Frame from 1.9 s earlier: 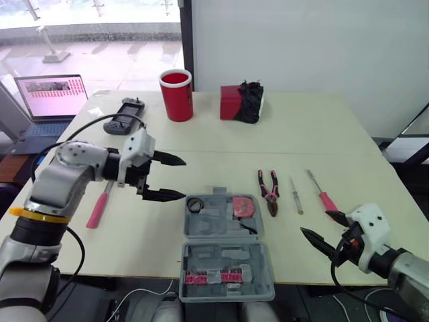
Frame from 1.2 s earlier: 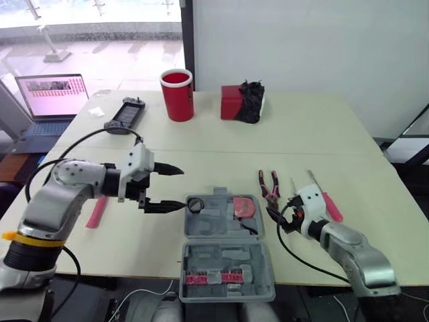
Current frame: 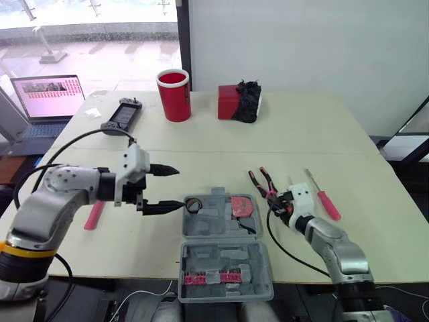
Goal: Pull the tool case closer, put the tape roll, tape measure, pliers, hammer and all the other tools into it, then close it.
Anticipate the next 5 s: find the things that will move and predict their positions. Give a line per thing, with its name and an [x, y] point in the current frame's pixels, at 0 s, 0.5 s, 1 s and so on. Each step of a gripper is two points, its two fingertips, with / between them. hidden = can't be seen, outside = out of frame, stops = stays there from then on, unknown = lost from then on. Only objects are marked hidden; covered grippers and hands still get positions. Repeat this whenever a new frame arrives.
pink and black pliers: [267, 191] [247, 170] [229, 199] [220, 217] [214, 222] [212, 223] stops
left gripper: [180, 172]/[186, 204] [162, 186]/[170, 215] [147, 203]/[158, 231] [145, 209]/[157, 237] [146, 208]/[156, 236] [147, 208]/[157, 236] [148, 210]/[157, 238] [149, 211]/[158, 240] [138, 206]/[149, 232] [127, 200]/[141, 224] [65, 220]/[90, 234]
right gripper: [276, 197]/[269, 201] [260, 173]/[258, 179] [242, 194]/[242, 200] [232, 211]/[232, 217] [225, 215]/[226, 221] [221, 216]/[222, 221] [217, 215]/[218, 219] [214, 215]/[214, 217] [236, 197]/[232, 206] [258, 180]/[251, 195] [330, 188]/[312, 201]

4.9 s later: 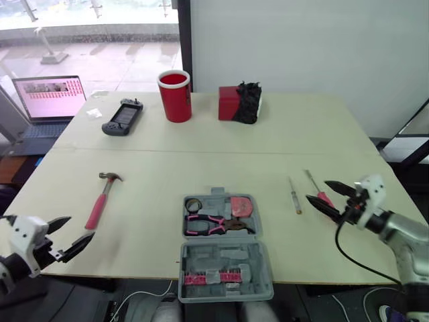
pink and black pliers: [214, 225] [214, 225] [214, 225] [214, 225] [214, 225] [214, 225] [214, 225] [215, 224] [217, 215] [216, 203] [217, 201]
grey tool case: [225, 248] [225, 248] [225, 248] [225, 248] [225, 248] [225, 248] [225, 248] [225, 247] [224, 237] [223, 224] [225, 221]
black tape roll: [194, 205] [194, 205] [194, 205] [194, 205] [194, 205] [194, 205] [194, 205] [196, 204] [199, 196] [198, 186] [200, 184]
pink tape measure: [243, 207] [243, 207] [243, 207] [243, 207] [243, 207] [243, 207] [243, 207] [244, 206] [245, 201] [242, 191] [244, 188]
left gripper: [72, 217]/[95, 232] [40, 233]/[68, 241] [90, 191]/[111, 209] [147, 181]/[156, 207] [165, 188]/[168, 219] [165, 217]/[167, 234] [177, 239]/[176, 240] [190, 237]/[189, 239] [192, 226]/[190, 228] [192, 213]/[190, 215] [194, 211]/[193, 212]
right gripper: [324, 181]/[306, 195] [357, 217]/[335, 225] [339, 198]/[319, 209] [322, 195]/[299, 207] [306, 195]/[286, 213] [285, 216]/[276, 227] [265, 236]/[265, 238] [256, 237]/[257, 239] [255, 230]/[255, 232] [252, 217]/[253, 218] [254, 214]/[255, 216]

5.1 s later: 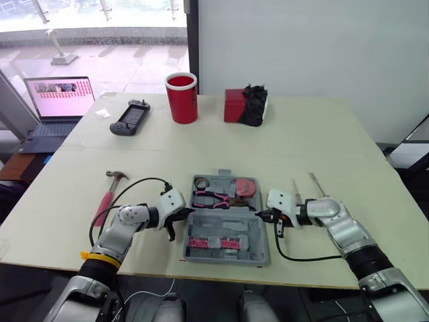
clear tester screwdriver: [298, 198] [298, 198] [298, 198] [298, 198] [298, 198] [298, 198] [298, 198] [296, 197] [290, 193] stops
pink-handled hammer: [107, 197] [107, 197] [107, 197] [107, 197] [107, 197] [107, 197] [107, 197] [104, 198] [95, 203] stops
black tape roll: [200, 183] [200, 183] [200, 183] [200, 183] [200, 183] [200, 183] [200, 183] [199, 183] [192, 184] stops
pink tape measure: [245, 188] [245, 188] [245, 188] [245, 188] [245, 188] [245, 188] [245, 188] [243, 187] [236, 185] stops
left gripper: [195, 210]/[194, 211] [195, 210]/[194, 211] [194, 210]/[193, 211] [172, 213]/[177, 222] [150, 215]/[160, 233] [88, 223]/[107, 241] [66, 223]/[88, 239] [141, 189]/[151, 214] [179, 176]/[184, 206] [171, 190]/[179, 219] [165, 194]/[176, 223]
right gripper: [255, 213]/[255, 215] [255, 215]/[255, 216] [254, 214]/[255, 216] [273, 220]/[271, 226] [292, 227]/[288, 235] [353, 221]/[334, 235] [359, 216]/[339, 227] [331, 208]/[310, 220] [318, 206]/[296, 219] [306, 185]/[284, 195] [294, 186]/[283, 190]

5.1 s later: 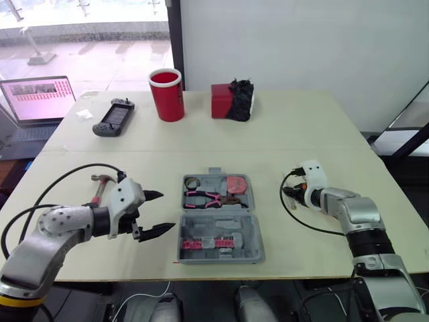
clear tester screwdriver: [290, 193] [284, 217] [279, 225] [278, 225] [278, 225] [279, 225] [282, 231] [282, 236] [277, 216] [272, 217] [272, 217]
left gripper: [164, 195]/[176, 223] [173, 195]/[182, 225] [178, 195]/[186, 225] [176, 197]/[186, 225] [170, 200]/[182, 228] [167, 197]/[180, 225] [169, 196]/[182, 224] [172, 196]/[184, 224] stops
right gripper: [292, 187]/[283, 190] [282, 214]/[278, 217] [291, 213]/[274, 217] [307, 195]/[285, 198] [293, 219]/[271, 204] [286, 221]/[270, 217] [284, 229]/[280, 231] [282, 234]/[280, 238] [279, 209]/[273, 214] [291, 202]/[271, 213] [275, 208]/[262, 216]

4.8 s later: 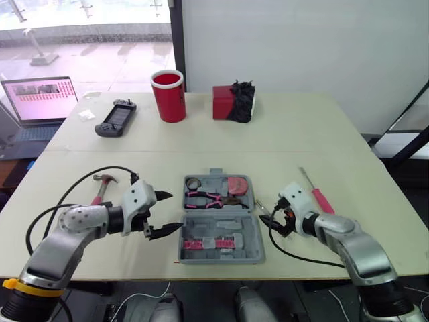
clear tester screwdriver: [272, 217] [272, 217] [278, 205] [245, 196] [217, 210] [213, 214] [208, 218] [206, 221] stops
left gripper: [173, 195]/[184, 223] [174, 193]/[184, 222] [170, 194]/[180, 223] [147, 206]/[159, 232] [141, 223]/[156, 250] [140, 222]/[155, 249] [139, 221]/[154, 247] [139, 221]/[153, 247] [139, 220]/[154, 245] [142, 216]/[157, 242] [145, 213]/[160, 239]
right gripper: [278, 207]/[259, 216] [271, 211]/[267, 215] [276, 201]/[272, 205] [244, 194]/[244, 198] [214, 208]/[214, 213] [210, 212]/[210, 216] [206, 215]/[206, 220] [203, 217]/[203, 223] [199, 209]/[195, 218] [199, 212]/[196, 217] [202, 217]/[202, 220]

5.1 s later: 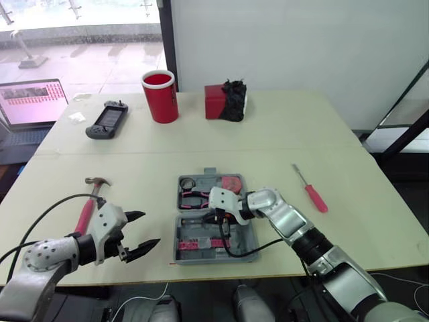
pink-handled hammer: [90, 205] [90, 205] [90, 205] [90, 205] [91, 204] [94, 203] [95, 202] [95, 202] [97, 201] [105, 186] [148, 194]
left gripper: [146, 213]/[161, 239] [143, 210]/[158, 234] [56, 217]/[86, 230] [39, 227]/[72, 235] [39, 226]/[73, 229] [50, 217]/[85, 217] [73, 193]/[104, 191] [87, 186]/[114, 184] [102, 187]/[108, 186] [114, 170]/[119, 171] [169, 187]/[172, 191]
right gripper: [202, 217]/[202, 220] [206, 199]/[204, 205] [292, 187]/[276, 202] [326, 194]/[305, 204] [305, 191]/[289, 206] [248, 182]/[243, 209] [219, 172]/[216, 204] [217, 162]/[211, 192] [217, 158]/[211, 187] [223, 156]/[215, 186] [261, 171]/[255, 199]

